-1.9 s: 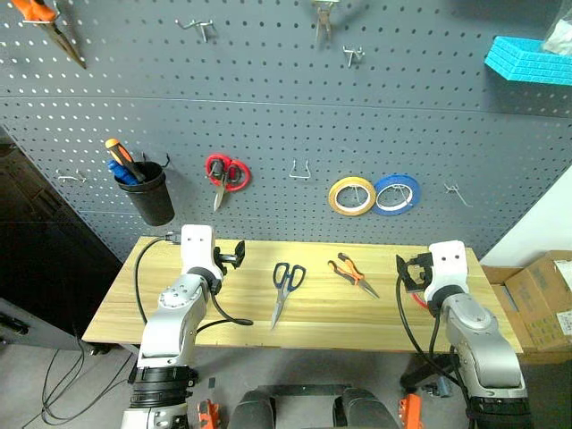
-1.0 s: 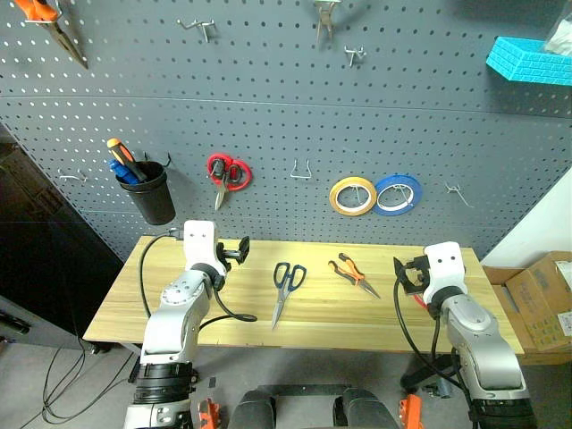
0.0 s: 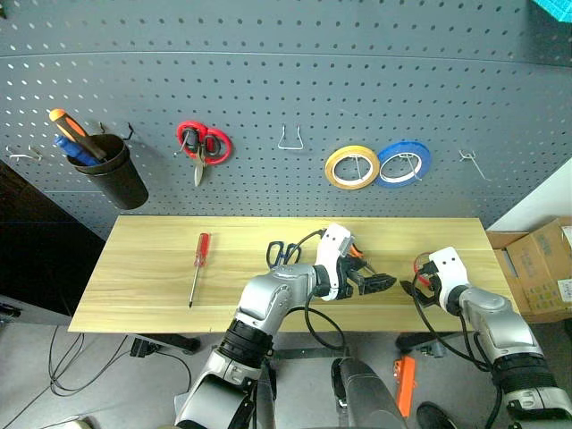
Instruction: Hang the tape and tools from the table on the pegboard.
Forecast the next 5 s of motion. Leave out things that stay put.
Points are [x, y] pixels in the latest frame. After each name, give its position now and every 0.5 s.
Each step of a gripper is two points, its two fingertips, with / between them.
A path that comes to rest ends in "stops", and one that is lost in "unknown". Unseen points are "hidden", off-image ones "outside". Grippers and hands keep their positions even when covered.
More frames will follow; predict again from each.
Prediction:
red tape roll: [430, 269] [433, 262] [436, 261] [472, 237] [508, 213] [515, 186] [501, 175] [478, 174] [455, 173] [448, 173] [461, 176]
left gripper: [367, 262]/[397, 280] [367, 265]/[396, 283] [368, 266]/[398, 284] [385, 226]/[416, 247] [401, 186]/[434, 210] [404, 181]/[439, 204] [404, 181]/[440, 203] [402, 181]/[437, 202] [399, 181]/[434, 202] [363, 205]/[397, 221] [311, 236]/[343, 246]
right gripper: [399, 282]/[430, 269] [401, 272]/[429, 262] [424, 265]/[432, 263] [450, 240]/[457, 238] [476, 214]/[483, 213] [481, 188]/[488, 187] [471, 180]/[483, 178] [456, 185]/[479, 180] [440, 189]/[474, 183] [415, 229]/[451, 226] [368, 251]/[398, 241]

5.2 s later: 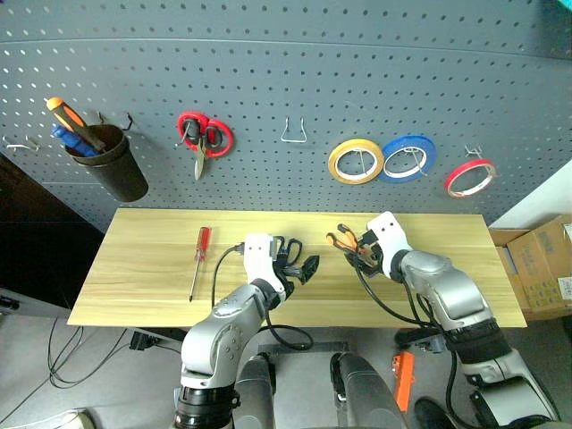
red tape roll: [470, 178] [481, 174] [488, 171] [492, 170] [492, 171] [492, 172] [483, 185] [475, 202] [480, 209] [481, 211] [476, 210]
orange and black pliers: [351, 246] [353, 242] [353, 240] [353, 239] [353, 239] [357, 248] [315, 176] [280, 104] [294, 91] [310, 104] [315, 126]
blue-handled scissors: [282, 265] [282, 261] [281, 260] [281, 258] [281, 258] [282, 259] [286, 269] [290, 276] [293, 280] stops
left gripper: [288, 249]/[319, 256] [281, 254]/[311, 258] [281, 255]/[312, 260] [282, 257]/[313, 263] [283, 254]/[315, 259] [281, 242]/[314, 245] [254, 218]/[293, 220] [224, 184]/[271, 186] [234, 173]/[279, 174] [244, 169]/[288, 171] [245, 167]/[289, 168]
right gripper: [344, 253]/[371, 237] [347, 258]/[371, 243] [348, 258]/[372, 243] [346, 256]/[370, 241] [356, 250]/[365, 245] [356, 260]/[365, 255] [308, 193]/[319, 189] [272, 124]/[284, 119] [285, 111]/[297, 106] [301, 122]/[311, 118] [306, 143]/[317, 139]

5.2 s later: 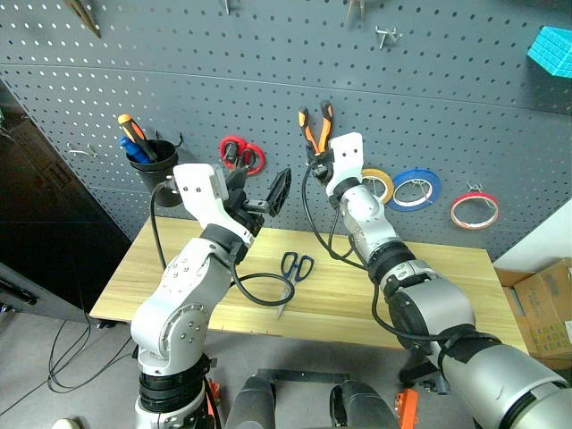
red tape roll: [474, 210] [478, 210] [476, 208] [469, 202] [466, 195] [474, 190] [478, 186] [479, 183] stops
orange and black pliers: [317, 135] [312, 148] [307, 151] [300, 149] [294, 144] [296, 135] [296, 128] [294, 124] [290, 124] stops
blue-handled scissors: [293, 282] [293, 282] [292, 281] [288, 280] [285, 277] [286, 272] [286, 268] [285, 266] [282, 266] [283, 263] [275, 238]
red-handled screwdriver: hidden hidden hidden hidden [208, 269] [206, 263] [204, 259] [203, 258] stops
left gripper: [246, 166]/[290, 167] [243, 172]/[286, 175] [243, 175]/[285, 179] [246, 205]/[284, 207] [246, 268]/[279, 273] [250, 292]/[281, 300] [259, 286]/[289, 294] [266, 280]/[296, 287] [267, 278]/[294, 284] [273, 273]/[285, 277] [268, 251]/[274, 253]
right gripper: [308, 151]/[319, 147] [308, 160]/[338, 147] [314, 175]/[348, 156] [312, 211]/[341, 186] [302, 261]/[321, 225] [297, 292]/[307, 249] [304, 301]/[310, 256] [316, 302]/[320, 258] [326, 300]/[328, 258] [326, 298]/[329, 256] [310, 268]/[324, 230]

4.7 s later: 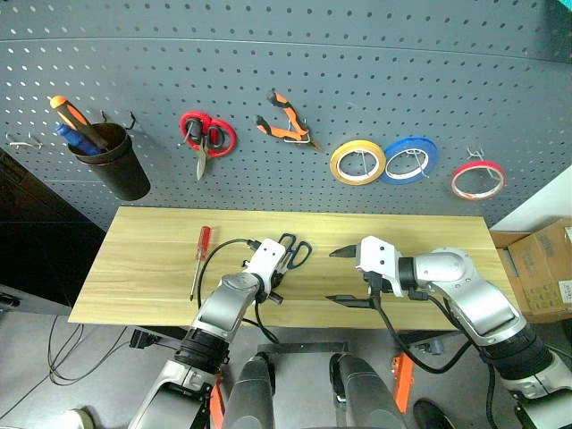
red tape roll: [478, 180] [476, 180] [479, 198] [469, 205] [467, 207] [465, 208] [465, 209] [464, 209] [463, 206] [463, 202] [483, 192]
orange and black pliers: [289, 123] [287, 123] [304, 139] [302, 150] [302, 154] [301, 155] [301, 156] [301, 156] [300, 154] [299, 152] [302, 133]
blue-handled scissors: [284, 262] [269, 223] [220, 195] [224, 206] [220, 189] [222, 180] [225, 184] [228, 189] [227, 176] [226, 175] [217, 157]
red-handled screwdriver: [199, 258] [199, 258] hidden hidden hidden [214, 273] [214, 273] [214, 273] [213, 272] [212, 271] [209, 259]
left gripper: [275, 272]/[282, 274] [263, 237]/[269, 239] [219, 214]/[226, 214] [222, 227]/[230, 227] [216, 212]/[226, 213] [217, 202]/[230, 203] [216, 204]/[236, 204] [214, 206]/[242, 206] [195, 233]/[230, 232] [177, 265]/[211, 264] [179, 271]/[211, 273]
right gripper: [325, 297]/[329, 255] [300, 249]/[320, 214] [289, 211]/[316, 181] [288, 206]/[314, 174] [283, 205]/[310, 172] [283, 203]/[311, 171] [286, 205]/[314, 173] [290, 206]/[317, 175] [287, 235]/[310, 200] [283, 271]/[300, 231] [280, 269]/[293, 229]

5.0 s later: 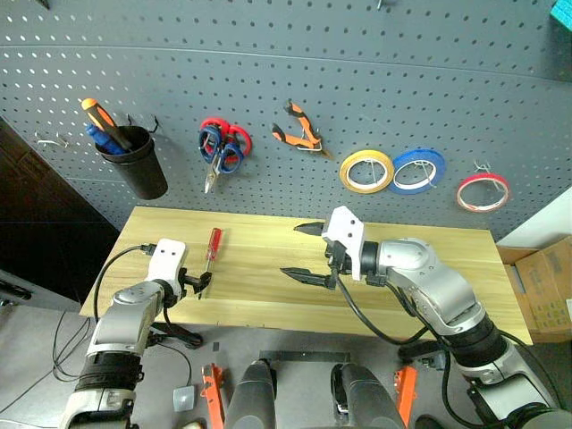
red tape roll: [483, 192] [492, 182] [493, 176] [493, 173] [492, 177] [489, 184] [476, 204] [470, 212] [469, 212] [462, 213] [460, 213]
orange and black pliers: [302, 133] [300, 117] [295, 111] [292, 107] [294, 111] [299, 119] [306, 142] [308, 154] [307, 154] [304, 157] [304, 158]
blue-handled scissors: [217, 157] [214, 146] [207, 140] [207, 138] [209, 140] [212, 144] [235, 166] [240, 174] [235, 173] [231, 179] [235, 180]
red-handled screwdriver: [209, 259] [206, 251] [201, 249] [197, 249] [189, 236] [176, 214] [162, 166] [150, 62] [140, 66] [130, 118] [130, 127]
left gripper: [179, 271]/[211, 273] [193, 239]/[224, 240] [195, 233]/[217, 235] [198, 233]/[210, 234] [190, 220]/[200, 222] [176, 201]/[186, 202] [160, 154]/[171, 156] [146, 47]/[157, 47] [133, 54]/[145, 53] [123, 109]/[135, 107] [122, 118]/[133, 116]
right gripper: [280, 269]/[293, 229] [291, 269]/[301, 230] [293, 270]/[302, 231] [295, 272]/[304, 234] [291, 250]/[305, 213] [285, 213]/[306, 180] [261, 180]/[286, 147] [247, 138]/[280, 110] [245, 127]/[280, 101] [248, 147]/[281, 122] [256, 167]/[287, 144]

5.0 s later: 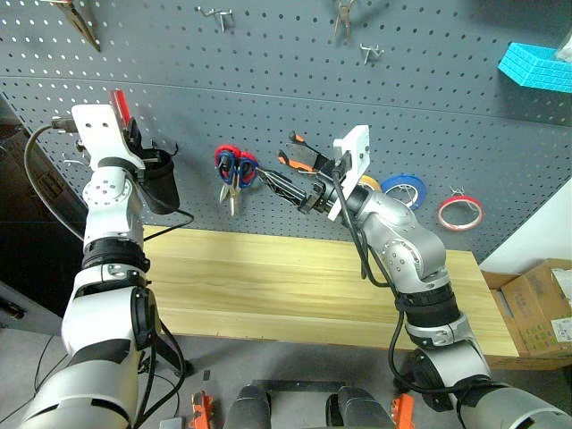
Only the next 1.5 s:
red tape roll: [460, 213] [459, 214] [453, 215] [444, 214]
orange and black pliers: [304, 158] [304, 159] [300, 165] [294, 169]
blue-handled scissors: [235, 180] [236, 180] [237, 185] [234, 192]
red-handled screwdriver: [130, 127] [147, 156] [148, 164] [145, 173]
left gripper: [122, 118]/[133, 116] [104, 118]/[145, 114] [182, 135]/[224, 137] [235, 181]/[273, 182]
right gripper: [256, 167]/[287, 144] [254, 167]/[285, 144] [288, 188]/[321, 166] [333, 208]/[369, 189]

